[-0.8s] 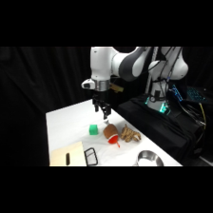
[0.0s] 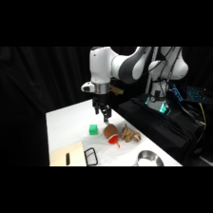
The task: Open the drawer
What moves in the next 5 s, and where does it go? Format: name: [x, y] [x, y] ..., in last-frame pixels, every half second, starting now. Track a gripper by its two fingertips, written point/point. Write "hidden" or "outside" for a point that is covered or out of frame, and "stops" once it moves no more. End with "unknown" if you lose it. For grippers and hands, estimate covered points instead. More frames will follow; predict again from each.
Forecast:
wooden drawer with red front and black handle: [77, 158] [77, 158] [77, 158] [77, 158] [77, 158] [77, 158] [77, 158] [77, 158] [78, 158] [85, 156] [96, 152]
gripper: [97, 113]/[105, 121] [94, 119]/[102, 128] [91, 128]/[100, 139] [85, 134]/[92, 147] [83, 136]/[89, 148] [84, 139]/[90, 151] [84, 141]/[89, 154] [86, 143]/[91, 155] [87, 144]/[92, 156] [93, 141]/[99, 152] [101, 137]/[108, 147]

